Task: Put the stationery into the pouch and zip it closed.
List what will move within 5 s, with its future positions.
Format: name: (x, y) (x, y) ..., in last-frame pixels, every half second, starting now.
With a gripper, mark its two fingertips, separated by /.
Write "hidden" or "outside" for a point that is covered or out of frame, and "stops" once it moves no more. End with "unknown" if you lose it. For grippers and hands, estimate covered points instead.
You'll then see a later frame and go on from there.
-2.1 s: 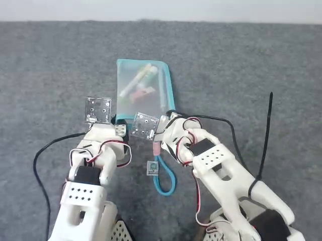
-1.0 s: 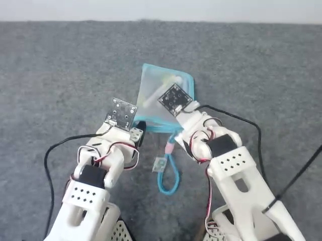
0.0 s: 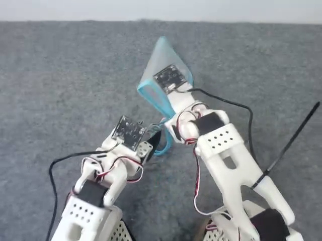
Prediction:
blue mesh zipper pouch: (167, 81) (160, 91) (155, 95) (157, 93) (161, 90) (145, 87) (145, 87) (150, 90) stops
white pen: hidden hidden (159, 89) (159, 88) (161, 84) (149, 80) (148, 81) (154, 85) stops
pink eraser: hidden hidden hidden hidden hidden (160, 92) (160, 92) (167, 95) stops
green and black marker: hidden hidden hidden hidden (158, 83) (148, 78) (148, 78) (152, 82) stops
light blue pen: hidden hidden hidden hidden hidden (166, 96) (166, 96) (172, 99) stops
left gripper: (142, 122)/(162, 130) (153, 124)/(170, 134) (156, 129)/(164, 134) (149, 127)/(153, 129) (147, 124)/(150, 126) (124, 122)/(127, 124) (124, 122)/(127, 124) (133, 125)/(137, 126) (134, 124)/(137, 126) (133, 124)/(136, 125) (130, 122)/(134, 124)
right gripper: (172, 103)/(175, 101) (170, 116)/(174, 113) (165, 119)/(168, 116) (167, 118)/(170, 115) (173, 117)/(177, 114) (177, 115)/(184, 110) (178, 116)/(187, 110) (157, 126)/(172, 114) (152, 129)/(168, 113) (150, 127)/(163, 111) (153, 121)/(162, 110)

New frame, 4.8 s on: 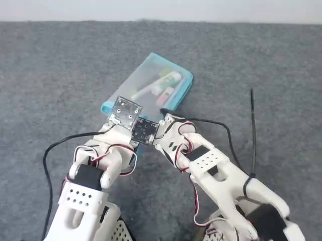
blue mesh zipper pouch: (148, 91) (151, 92) (162, 97) (177, 101) (182, 101) (184, 101) (182, 102) (179, 102) (176, 102) (173, 103) (176, 103)
white pen: (152, 86) (154, 87) (165, 90) (180, 94) (185, 93) (187, 92) (186, 93) (183, 94) (180, 94) (177, 95) (181, 97)
green and white glue stick: (167, 84) (169, 84) (180, 90) (195, 96) hidden hidden hidden (197, 99) (198, 99) stops
pink eraser: (165, 96) (168, 97) (178, 101) (192, 105) hidden hidden hidden hidden (191, 102) (190, 105) (193, 107)
green and black marker: (150, 82) (152, 84) (163, 87) (179, 92) hidden hidden hidden hidden (179, 92) (179, 92) (181, 94)
light blue pen: (171, 99) (175, 100) (185, 104) (199, 110) hidden hidden hidden hidden hidden hidden (199, 116)
left gripper: (132, 123)/(135, 125) (128, 121)/(132, 123) (125, 120)/(129, 122) (126, 121)/(130, 124) (141, 130)/(148, 135) (159, 141)/(174, 154) (164, 134)/(181, 147) (161, 128)/(171, 135) (159, 131)/(164, 134) (159, 131)/(163, 134) (151, 129)/(155, 131)
right gripper: (150, 123)/(160, 109) (159, 119)/(165, 111) (171, 118)/(175, 115) (184, 122)/(187, 119) (191, 123)/(194, 120) (193, 122)/(197, 119) (189, 123)/(193, 120) (182, 123)/(187, 119) (169, 125)/(180, 111) (164, 126)/(175, 112) (169, 128)/(175, 122)

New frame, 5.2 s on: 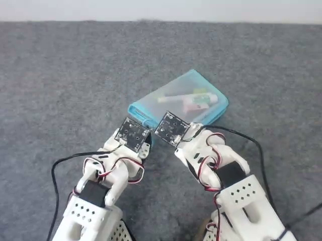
blue mesh zipper pouch: (179, 103) (182, 102) (185, 101) (188, 104) (185, 107) (185, 108) (189, 112) (191, 116) stops
white pen: (183, 97) (184, 94) (182, 93) (185, 94) (185, 94) (186, 95) (188, 99) (189, 103) stops
green and white glue stick: (201, 100) (202, 95) (198, 90) (201, 92) (201, 93) (201, 94) (202, 96) stops
pink eraser: (196, 107) (198, 103) (197, 98) (200, 101) (199, 103) (199, 104) (202, 106) (204, 108) stops
green and black marker: (183, 94) (184, 92) (180, 91) (183, 91) (183, 91) (183, 91) (184, 97) (184, 101) stops
light blue pen: (199, 116) (203, 112) (206, 106) (208, 109) (206, 113) (207, 114) (210, 114) (213, 115) stops
left gripper: (146, 127)/(150, 130) (131, 124)/(135, 126) (126, 121)/(132, 124) (119, 114)/(136, 121) (118, 112)/(139, 119) (119, 113)/(140, 119) (124, 123)/(145, 134) (125, 132)/(147, 145) (112, 132)/(135, 139) (106, 135)/(111, 137) (108, 140)/(112, 141)
right gripper: (172, 130)/(176, 126) (183, 126)/(187, 123) (199, 124)/(203, 121) (205, 126)/(211, 122) (210, 127)/(219, 122) (211, 129)/(219, 126) (211, 139)/(217, 136) (213, 147)/(218, 144) (224, 147)/(228, 145) (231, 147)/(235, 146) (230, 148)/(234, 147)

